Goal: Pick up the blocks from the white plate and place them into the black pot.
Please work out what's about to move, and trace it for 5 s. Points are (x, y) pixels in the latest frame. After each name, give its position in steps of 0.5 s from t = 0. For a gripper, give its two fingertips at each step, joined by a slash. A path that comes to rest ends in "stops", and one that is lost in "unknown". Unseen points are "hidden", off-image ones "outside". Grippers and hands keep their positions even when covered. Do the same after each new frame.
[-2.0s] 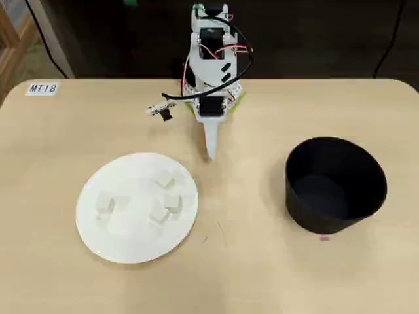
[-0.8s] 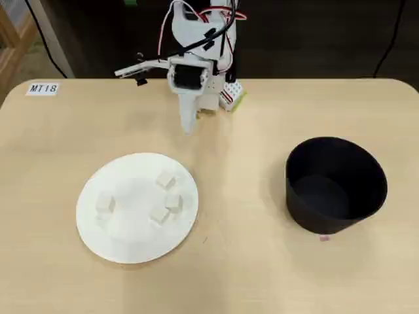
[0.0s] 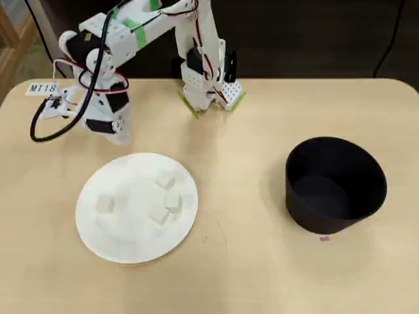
small white cube: (105, 204) (105, 204) (105, 204) (105, 204) (105, 204) (107, 201) hidden (331, 145) (334, 151) (337, 164) (344, 198)
gripper: (126, 142)/(126, 142) (110, 162)/(101, 182) (113, 176)/(100, 212) (114, 188)/(100, 227) (115, 194)/(104, 220) (114, 196)/(110, 205) (134, 193)/(130, 201) (317, 140)/(328, 142) (337, 154)/(349, 155) (333, 160)/(354, 165) (268, 156)/(269, 157)

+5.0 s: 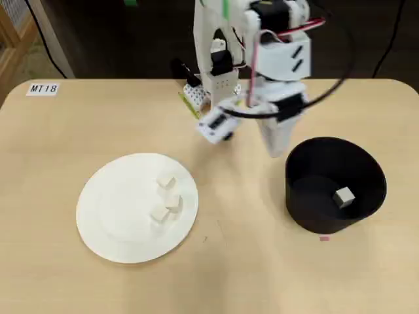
small white cube: (173, 203) (173, 203) (173, 203) (173, 203) (173, 203) (173, 203) hidden (311, 170) (330, 165) (330, 188) (328, 200)
gripper: (268, 156)/(269, 157) (187, 161)/(187, 161) (180, 171)/(179, 197) (178, 177)/(175, 204) (177, 192)/(175, 221) (172, 194)/(171, 204) (175, 196)/(174, 205) (290, 178)/(298, 182) (332, 164)/(343, 168) (331, 171)/(360, 181) (248, 186)/(248, 186)

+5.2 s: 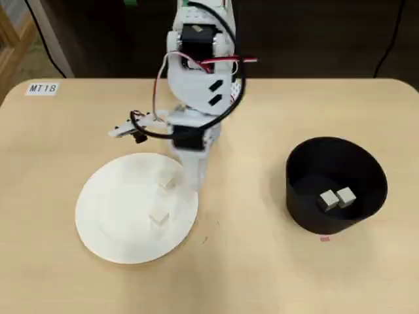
small white cube: (159, 216) (159, 216) (159, 216) (159, 216) (162, 222) (226, 214) (324, 178) (328, 183) stops
gripper: (195, 189)/(195, 189) (166, 194)/(166, 194) (164, 198)/(141, 219) (163, 207)/(144, 225) (159, 217)/(151, 224) (211, 223)/(210, 231) (328, 172)/(338, 178) (324, 175)/(352, 189) (282, 185)/(282, 185) (188, 151)/(188, 151) (174, 154)/(174, 154)

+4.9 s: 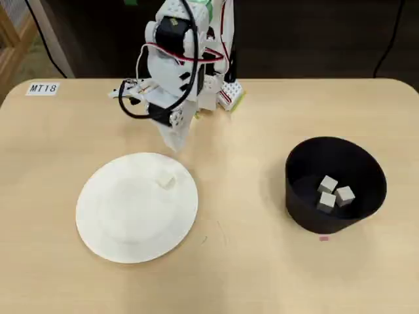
small white cube: (166, 181) (166, 181) (166, 181) (161, 186) (156, 191) (151, 197) hidden (353, 143) (328, 173) (312, 211) (312, 211)
gripper: (175, 149)/(175, 149) (174, 156)/(158, 171) (167, 163)/(148, 188) (171, 160)/(154, 186) (171, 172)/(165, 180) (154, 190)/(148, 199) (228, 179)/(228, 184) (350, 150)/(361, 149) (327, 174)/(337, 175) (327, 172)/(338, 172) (232, 144)/(232, 144)

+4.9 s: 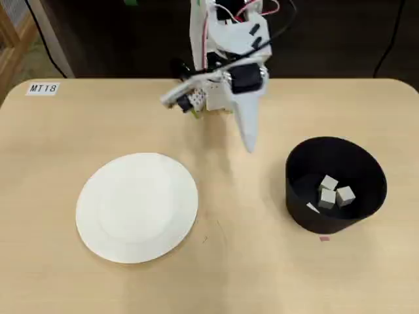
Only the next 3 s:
gripper: (251, 152)/(251, 152) (218, 143)/(218, 143) (215, 150)/(215, 150) (214, 155)/(214, 155) stops

